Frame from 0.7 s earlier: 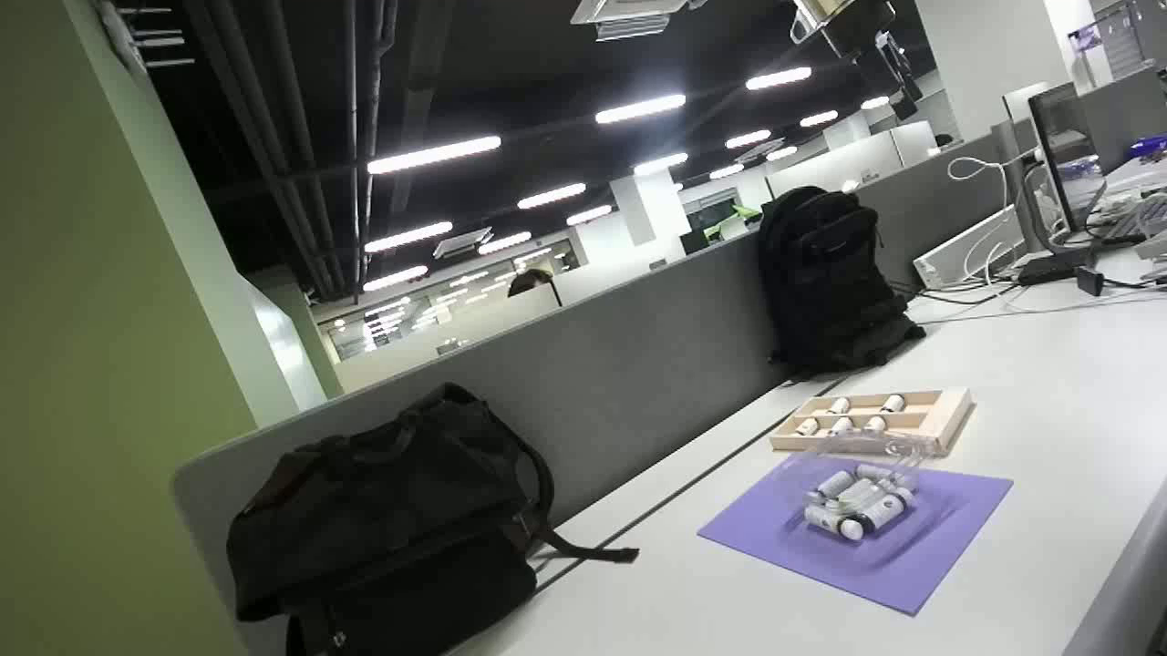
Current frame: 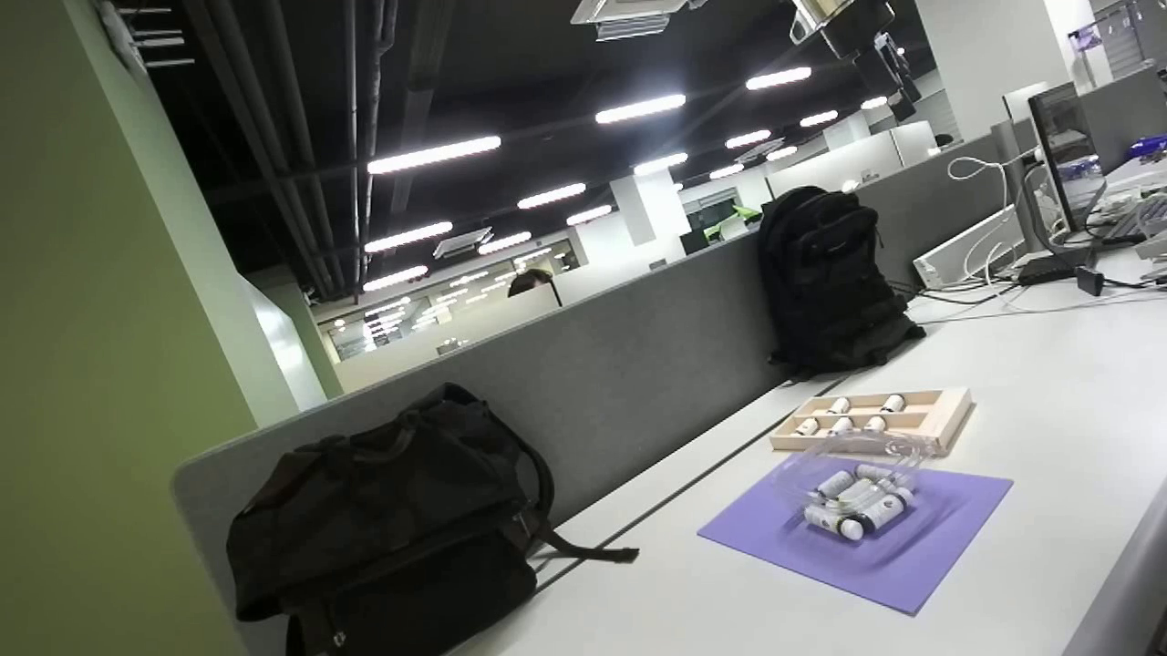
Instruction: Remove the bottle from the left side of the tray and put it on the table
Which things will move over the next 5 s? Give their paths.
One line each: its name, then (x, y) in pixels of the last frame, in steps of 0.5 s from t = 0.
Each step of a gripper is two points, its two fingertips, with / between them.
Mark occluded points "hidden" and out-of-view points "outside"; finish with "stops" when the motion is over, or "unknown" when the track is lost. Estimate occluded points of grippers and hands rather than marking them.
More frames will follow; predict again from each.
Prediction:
gripper: (911, 102)/(907, 115) (876, 190)/(848, 209) (853, 284)/(810, 302) (848, 289)/(804, 308) (848, 330)/(794, 340) (850, 350)/(794, 358) (859, 379)/(802, 382) (877, 404)/(824, 401) (899, 411)/(848, 409) (915, 423)/(863, 425) (910, 430)/(872, 432)

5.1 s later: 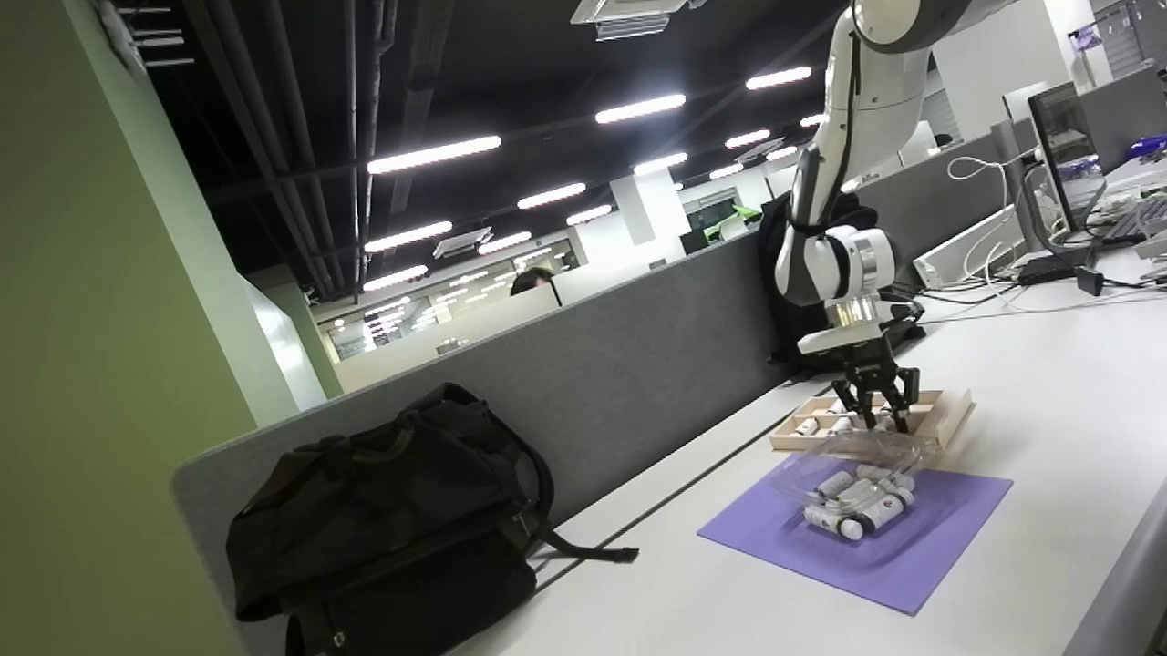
small white bottle: (881, 426) (850, 405) (819, 384) (851, 390) (892, 401) (895, 429) (895, 436) (843, 428) (791, 421) (742, 417) (755, 455)
gripper: (906, 431)/(874, 433) (884, 421)/(864, 423) (829, 382)/(809, 384) (865, 401)/(842, 409) (913, 403)/(888, 412) (908, 429)/(883, 438) (903, 433)/(878, 441) (878, 421)/(854, 427) (811, 416)/(788, 418) (748, 417)/(727, 417) (770, 462)/(749, 462)

